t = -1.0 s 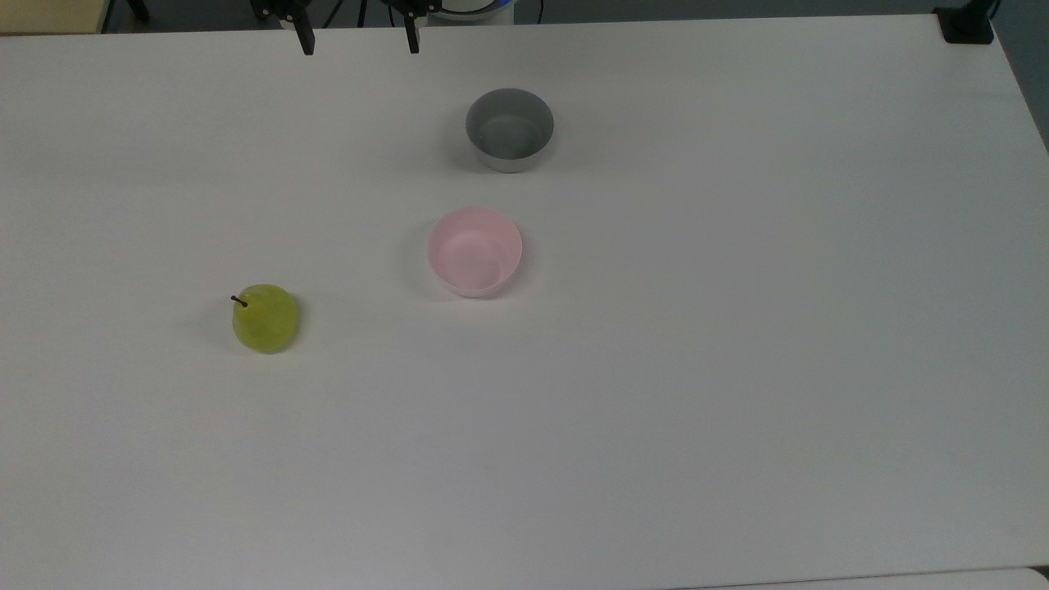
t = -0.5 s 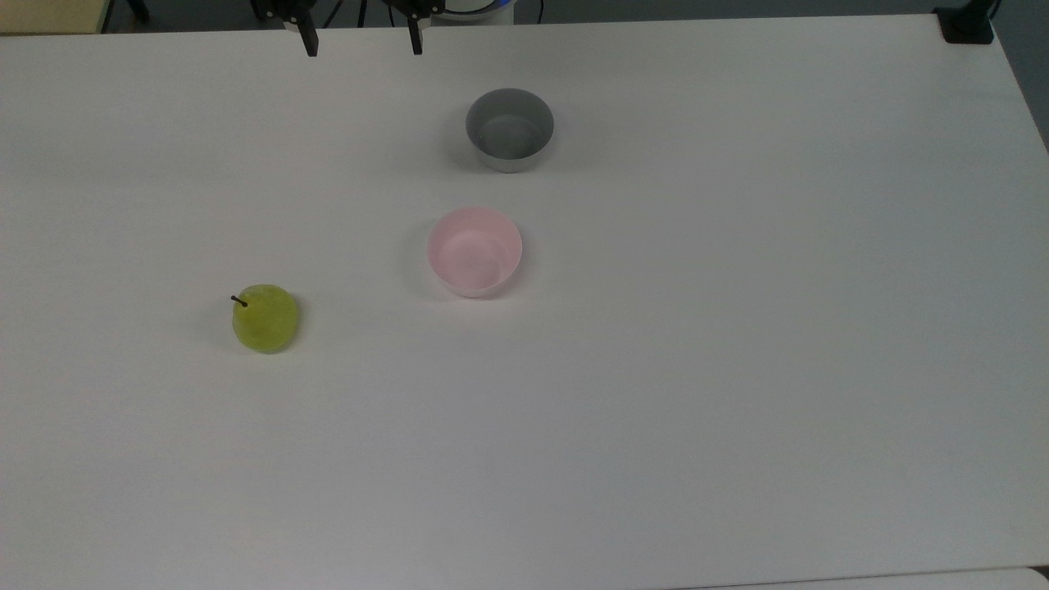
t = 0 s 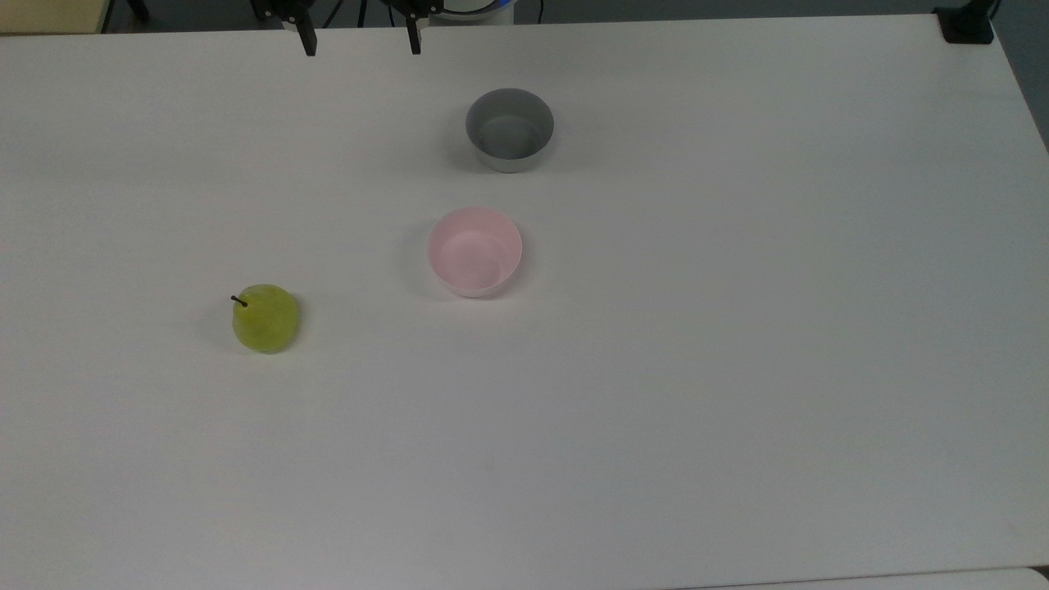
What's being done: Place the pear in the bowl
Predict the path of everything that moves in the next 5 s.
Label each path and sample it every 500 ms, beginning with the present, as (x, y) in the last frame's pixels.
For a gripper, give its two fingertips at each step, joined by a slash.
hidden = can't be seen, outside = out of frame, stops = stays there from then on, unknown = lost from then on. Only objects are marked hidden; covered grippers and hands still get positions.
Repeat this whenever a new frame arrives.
green pear: (266, 318) (266, 318) (266, 318) (266, 318) (266, 318) (266, 318) (262, 321) (258, 300) (288, 220) (358, 136) (445, 134)
gripper: (317, 51)/(411, 50) (280, 48)/(373, 32) (206, 54)/(302, 45) (149, 134)/(247, 132) (169, 231)/(257, 228) (199, 289)/(279, 284) (219, 321)/(286, 317) (221, 316)/(277, 315) (256, 216)/(316, 215) (319, 126)/(382, 121) (411, 136)/(471, 129)

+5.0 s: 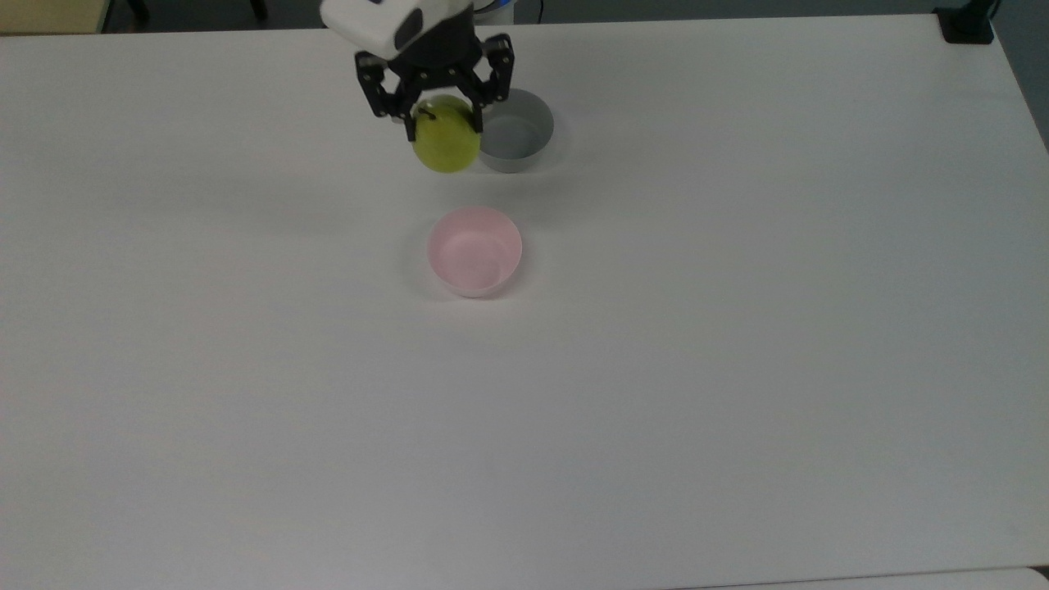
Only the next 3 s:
green pear: (446, 134) (464, 198) (481, 248) (485, 260) stops
gripper: (412, 137)/(472, 130) (436, 206)/(489, 199) (455, 256)/(505, 250) (454, 268)/(514, 262) (425, 239)/(501, 233) (355, 120)/(440, 125) (312, 18)/(401, 26)

